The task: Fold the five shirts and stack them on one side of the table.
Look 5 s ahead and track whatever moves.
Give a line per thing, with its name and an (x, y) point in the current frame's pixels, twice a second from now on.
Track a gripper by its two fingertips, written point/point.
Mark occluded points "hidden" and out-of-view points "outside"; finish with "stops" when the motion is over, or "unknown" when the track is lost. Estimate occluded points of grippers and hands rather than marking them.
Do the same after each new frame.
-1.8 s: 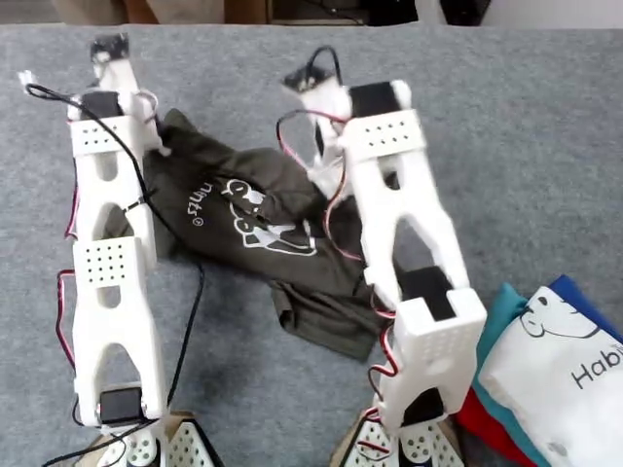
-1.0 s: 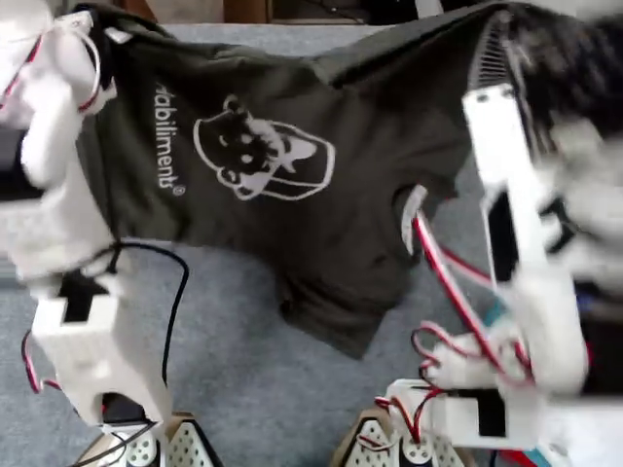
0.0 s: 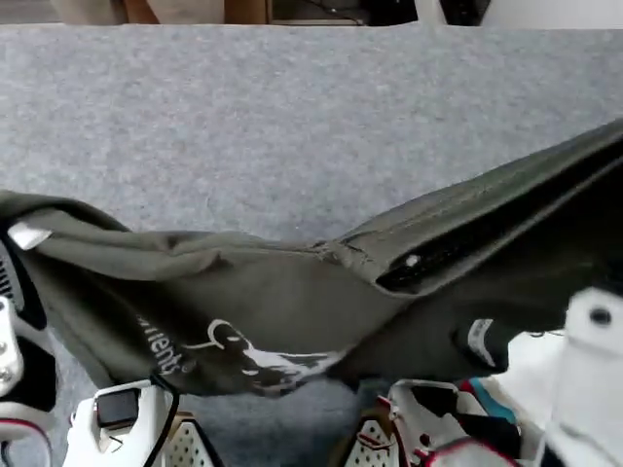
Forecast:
dark olive T-shirt: (350, 295) (300, 229) (287, 194) (284, 185) (281, 177) (280, 184) (280, 202) (280, 220) (279, 230) stops
left gripper: (2, 220)/(0, 225) (29, 142)/(21, 147) (73, 89)/(65, 92) (97, 79)/(90, 82) (122, 70)/(116, 72) (135, 89)/(130, 91) (142, 126)/(136, 128) (149, 164)/(143, 166) (147, 197)/(141, 199) (143, 222)/(136, 223) (146, 235)/(135, 235)
right gripper: (615, 170)/(621, 167) (482, 0)/(499, 0) (401, 5)/(411, 2) (397, 13)/(407, 10) (394, 22)/(403, 19) (394, 53)/(403, 50) (397, 100)/(406, 96) (400, 146)/(408, 142) (402, 219)/(409, 215) (402, 284)/(409, 279) (400, 301)/(410, 292)

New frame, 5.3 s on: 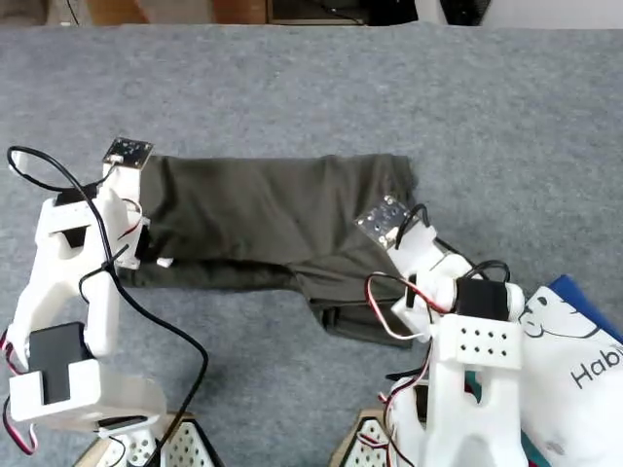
left gripper: (147, 242)/(132, 240) (131, 258)/(109, 255) (124, 203)/(91, 209) (131, 169)/(106, 175) (148, 171)/(137, 174) (142, 155)/(118, 164) (165, 223)/(136, 228) (178, 261)/(153, 264) (165, 266)/(151, 268) (147, 258)/(138, 259) (141, 261)/(131, 264)
right gripper: (400, 304)/(414, 290) (400, 307)/(422, 284) (390, 219)/(416, 200) (385, 174)/(405, 162) (393, 170)/(404, 165) (394, 157)/(416, 149) (392, 178)/(418, 168) (391, 227)/(412, 217) (403, 251)/(416, 242) (410, 267)/(420, 255) (392, 306)/(401, 282)

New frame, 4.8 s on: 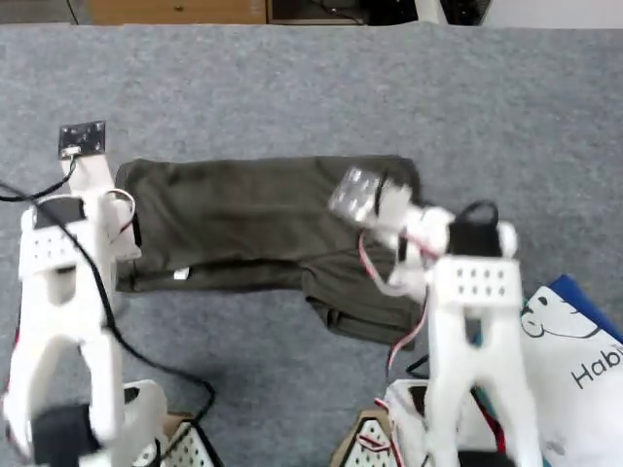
dark olive T-shirt: (277, 234) (277, 234) (277, 234) (277, 234) (277, 235) (277, 235) (274, 230) (268, 222) stops
left gripper: (139, 244)/(128, 247) (144, 285)/(135, 290) (143, 286)/(135, 291) (142, 286)/(134, 291) (142, 286)/(134, 291) (142, 286)/(134, 291) (142, 286)/(134, 291) (142, 286)/(134, 291) (145, 286)/(135, 291) (128, 262)/(109, 274) (120, 227)/(91, 243)
right gripper: (405, 284)/(418, 265) (373, 339)/(377, 307) (369, 343)/(371, 312) (368, 343)/(369, 319) (371, 338)/(372, 328) (370, 327)/(371, 319) (366, 271)/(367, 264) (348, 207)/(348, 199) (341, 195)/(340, 182) (359, 205)/(365, 186) (384, 206)/(397, 187)

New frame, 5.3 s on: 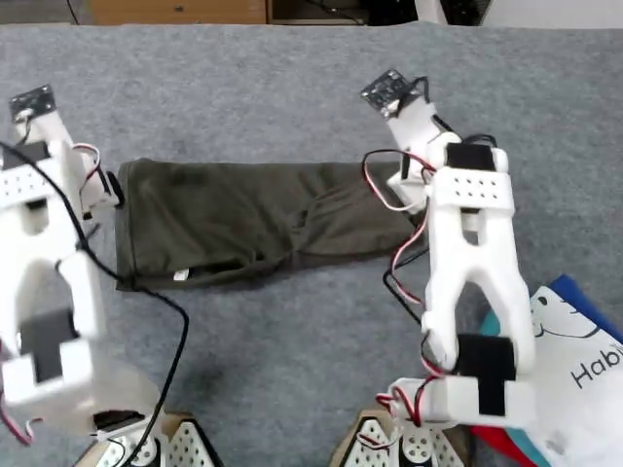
dark olive T-shirt: (265, 220) (265, 220) (265, 220) (260, 220) (242, 220) (246, 218) (278, 216) (297, 214) (304, 213) stops
left gripper: (123, 197)/(89, 211) (128, 207)/(102, 215) (134, 211)/(120, 215) (133, 212)/(125, 215) (115, 208)/(107, 211) (153, 196)/(145, 197) (252, 195)/(244, 194) (322, 200)/(314, 198) (352, 207)/(343, 205) (350, 203)/(335, 201) (254, 147)/(231, 155)
right gripper: (405, 199)/(422, 184) (409, 198)/(426, 185) (410, 197)/(426, 185) (410, 197)/(427, 185) (433, 197)/(454, 190) (477, 203)/(506, 204) (495, 209)/(523, 211) (502, 208)/(530, 211) (502, 208)/(530, 211) (494, 204)/(521, 206) (429, 174)/(454, 165)

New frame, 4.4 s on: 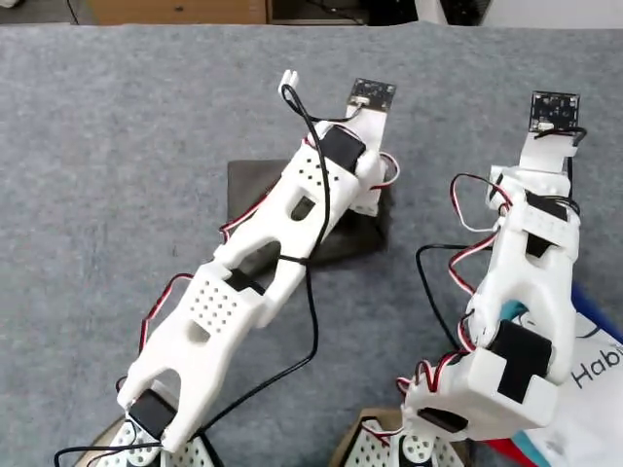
left gripper: (363, 210)/(349, 207) (267, 154)/(245, 162) (196, 140)/(175, 150) (156, 174)/(145, 178) (152, 176)/(143, 180) stops
right gripper: (502, 208)/(530, 211) (438, 178)/(463, 171) (372, 170)/(394, 157) (304, 187)/(322, 174) (348, 167)/(360, 158) (349, 154)/(361, 140) (303, 174)/(313, 162) (315, 196)/(323, 189) (346, 213)/(354, 207) (337, 215)/(345, 208) (322, 214)/(329, 208)

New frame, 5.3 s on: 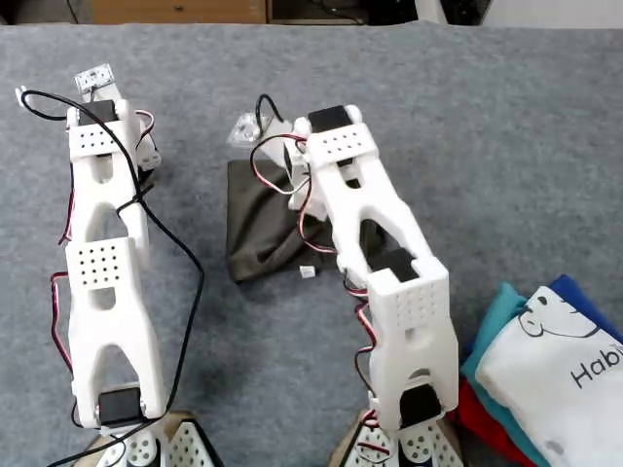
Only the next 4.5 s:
left gripper: (152, 176)/(143, 180) (152, 176)/(143, 180) (153, 176)/(144, 180) (182, 172)/(173, 174) (211, 167)/(202, 169) (240, 162)/(232, 163) (206, 151)/(197, 154) (171, 140)/(162, 144) (151, 133)/(143, 138) (155, 132)/(146, 136)
right gripper: (313, 214)/(321, 207) (338, 248)/(346, 241) (368, 219)/(376, 212) (378, 197)/(386, 191) (387, 175)/(396, 169) (397, 153)/(407, 148) (371, 186)/(380, 184) (344, 219)/(353, 220) (329, 238)/(338, 241) (331, 236)/(340, 240)

